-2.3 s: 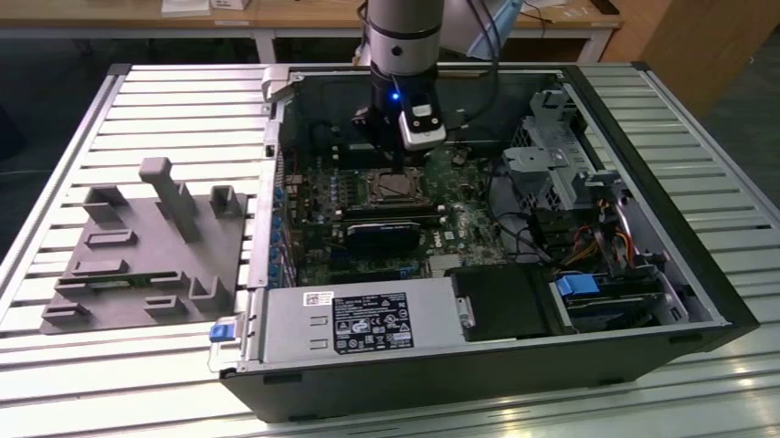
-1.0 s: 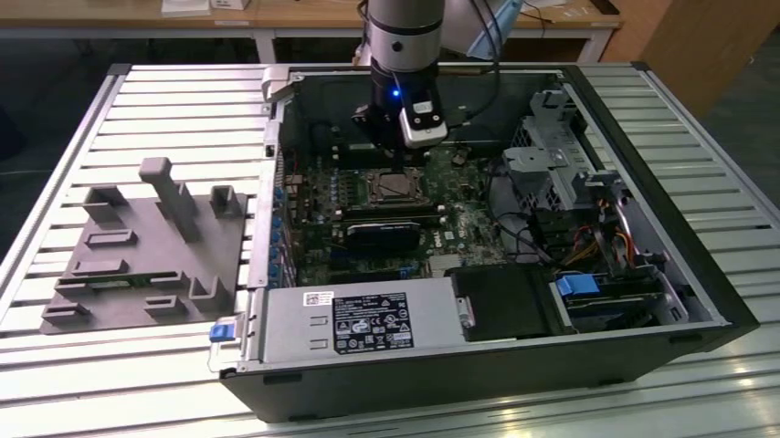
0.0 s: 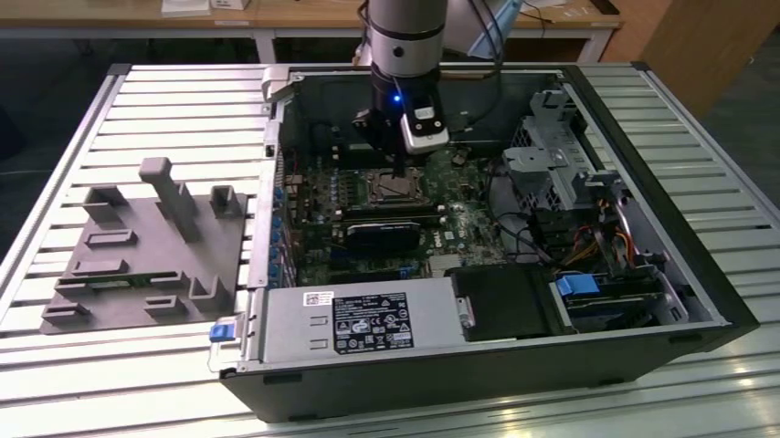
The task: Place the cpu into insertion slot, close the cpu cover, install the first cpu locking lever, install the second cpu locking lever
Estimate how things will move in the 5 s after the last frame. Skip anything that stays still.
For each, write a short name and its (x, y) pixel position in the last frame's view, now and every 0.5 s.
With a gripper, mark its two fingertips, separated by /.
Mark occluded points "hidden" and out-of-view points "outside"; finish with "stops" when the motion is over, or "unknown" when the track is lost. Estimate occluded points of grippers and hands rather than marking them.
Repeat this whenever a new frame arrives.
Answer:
gripper: (402, 178)/(401, 178) (403, 183)/(402, 183) (404, 189)/(404, 189) (405, 194)/(405, 194) (404, 195)/(404, 195) (402, 197)/(402, 197) (400, 198)/(400, 198) (396, 200)/(396, 200) (393, 203)/(393, 203) stops

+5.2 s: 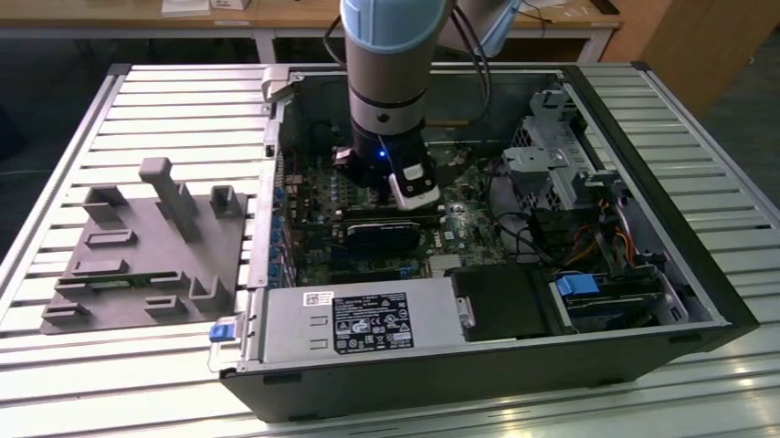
gripper: (386, 204)/(386, 204) (385, 206)/(385, 206) (382, 207)/(382, 207) (380, 208)/(380, 208) (379, 208)/(379, 208) (378, 209)/(377, 209) (374, 209)/(374, 209) (372, 209)/(371, 209) stops

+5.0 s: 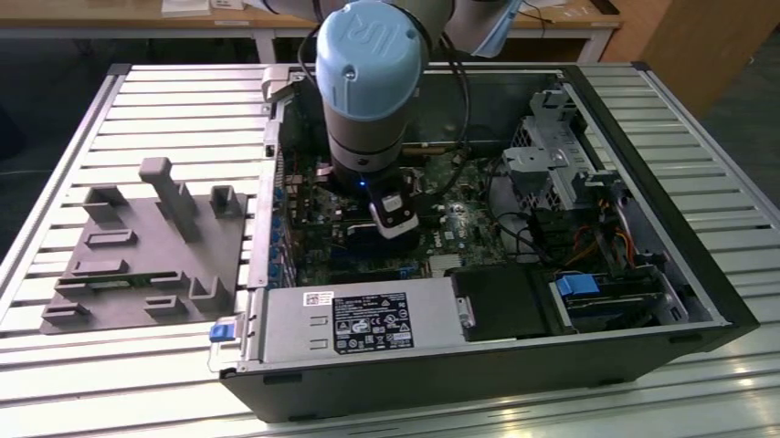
gripper: (368, 207)/(368, 207) (367, 208)/(367, 208) (366, 208)/(366, 208) (367, 205)/(367, 205) (367, 199)/(367, 199) (367, 193)/(367, 193) (373, 193)/(373, 193) (386, 192)/(386, 192) (399, 191)/(399, 191) (401, 192)/(401, 192) (402, 199)/(402, 199)

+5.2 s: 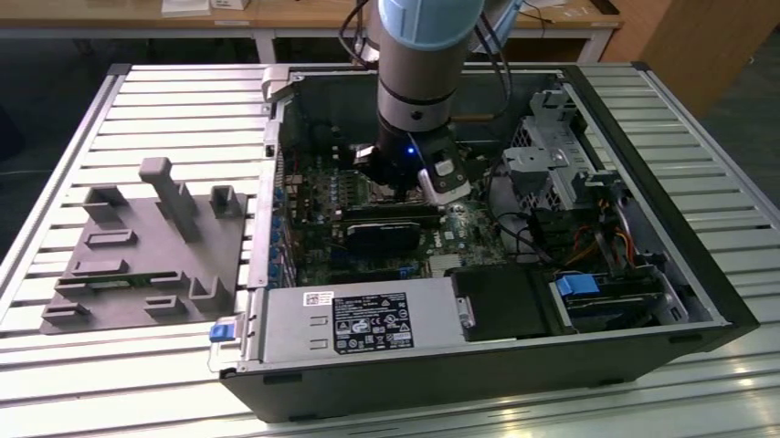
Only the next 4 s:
gripper: (402, 200)/(402, 200) (401, 194)/(401, 194) (402, 191)/(402, 191) (402, 188)/(402, 188) stops

